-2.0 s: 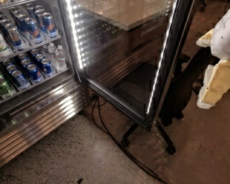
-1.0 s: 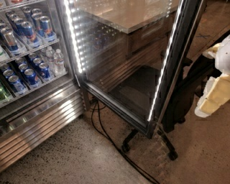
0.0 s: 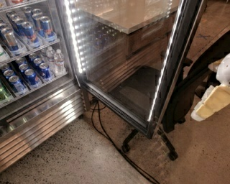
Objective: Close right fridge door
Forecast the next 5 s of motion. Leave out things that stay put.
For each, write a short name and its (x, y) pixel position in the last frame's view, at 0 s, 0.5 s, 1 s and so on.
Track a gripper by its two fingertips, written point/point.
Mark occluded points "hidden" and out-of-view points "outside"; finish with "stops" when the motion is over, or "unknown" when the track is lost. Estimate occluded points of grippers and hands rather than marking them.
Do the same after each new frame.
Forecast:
white gripper with yellow fingers: (194, 118)/(210, 66) (192, 115)/(212, 68) (190, 111)/(214, 67) (189, 101)/(214, 67) (191, 89)/(206, 70) (194, 77)/(199, 73) (190, 70)/(192, 68) (183, 66)/(185, 64) (178, 66)/(180, 63) (176, 68)/(178, 65) (172, 69)/(174, 66)

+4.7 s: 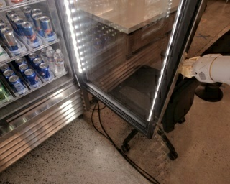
glass fridge door with steel frame: (130, 56) (130, 56) (130, 56) (129, 56) (125, 56) (133, 58) (143, 61) (146, 60) (146, 60) (146, 60) (143, 61)
white gripper with yellow fingers: (176, 68)/(178, 65) (171, 70)/(172, 67) (168, 71)/(169, 68) (167, 72)/(168, 70) (167, 73)/(169, 70) (167, 73)/(168, 70) (167, 73)/(168, 70) (158, 73)/(159, 70) (153, 72)/(154, 69) (150, 71)/(151, 68) (145, 71)/(145, 68)

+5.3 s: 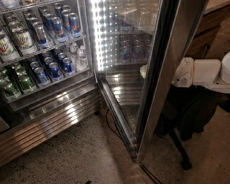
glass fridge door with steel frame: (140, 62) (134, 64) (130, 65) (127, 67) (123, 68) (93, 71) (98, 71) (97, 69) (83, 62) (72, 57) (74, 59)
white gripper with yellow fingers: (141, 71)/(141, 68) (142, 74)/(142, 71) (139, 75)/(140, 72) (134, 75)/(135, 72) (129, 75)/(130, 72) (112, 74)/(113, 71) (111, 73)/(111, 70) (108, 73)/(109, 70) (102, 73)/(102, 70) (97, 73)/(98, 70) (87, 72)/(88, 68)

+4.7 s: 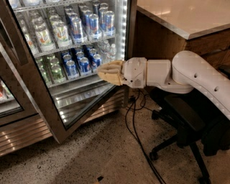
glass fridge door with steel frame: (70, 57) (75, 60) (81, 63) (79, 62) (78, 61) (76, 60) (90, 57) (107, 55) (107, 55) stops
white gripper with yellow fingers: (97, 73)/(98, 70) (82, 71)/(83, 68) (78, 71)/(79, 68) (72, 68)/(73, 65) (68, 67)/(69, 64) (63, 66)/(63, 63) (59, 66)/(59, 63) (59, 67)/(59, 65) (59, 66)/(59, 63) (57, 64)/(58, 61) (56, 63)/(57, 60)

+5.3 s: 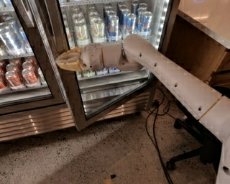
glass fridge door with steel frame: (105, 54) (104, 53) (104, 52) (103, 52) (103, 52) (103, 52) (103, 52) (124, 51) (144, 50) stops
white gripper with yellow fingers: (56, 62)/(56, 59) (57, 60)/(57, 57) (58, 59)/(59, 56) (59, 58)/(60, 56) (60, 58)/(61, 55) (67, 59)/(68, 56) (77, 60)/(78, 57) (84, 62)/(84, 60) (90, 64)/(91, 62) (95, 64)/(95, 62) (98, 64)/(98, 62)

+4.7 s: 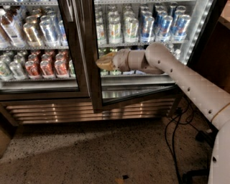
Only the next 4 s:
white gripper with yellow fingers: (96, 64)/(97, 61) (98, 64)/(99, 62) (101, 64)/(102, 62) (102, 64)/(103, 62) (102, 64)/(103, 62) (102, 65)/(103, 62) (105, 63)/(106, 61) (113, 60)/(114, 58) (127, 57)/(128, 55)

